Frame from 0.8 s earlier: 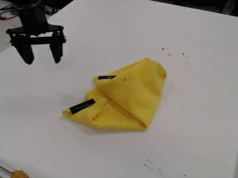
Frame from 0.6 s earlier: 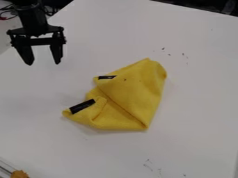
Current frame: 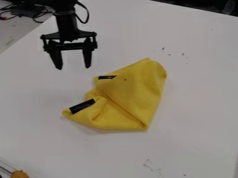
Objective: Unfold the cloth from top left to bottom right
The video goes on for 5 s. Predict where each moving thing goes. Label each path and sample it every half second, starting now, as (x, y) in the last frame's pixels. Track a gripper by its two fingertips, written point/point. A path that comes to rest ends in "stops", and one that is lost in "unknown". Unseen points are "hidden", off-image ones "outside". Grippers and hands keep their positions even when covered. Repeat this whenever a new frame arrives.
yellow cloth: (123, 98) (123, 98) (123, 98) (123, 99) (123, 99) (123, 98) (125, 99) (131, 100) (135, 99) (139, 100) (142, 101)
black robot gripper: (60, 69)/(88, 68) (84, 75)/(109, 71) (91, 80)/(114, 75) (97, 84)/(112, 80) (103, 84)/(107, 82) (108, 77)/(113, 76) (125, 73)/(130, 73) (154, 70)/(159, 70) (172, 69)/(177, 70) (188, 77)/(193, 78) (200, 82)/(205, 83)

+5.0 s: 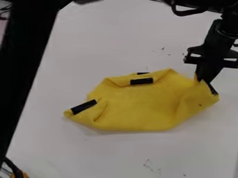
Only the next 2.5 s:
black robot gripper: (200, 82)/(205, 83) (190, 81)/(209, 83) (169, 71)/(192, 72) (147, 60)/(175, 62) (129, 58)/(161, 59) (117, 68)/(154, 68)

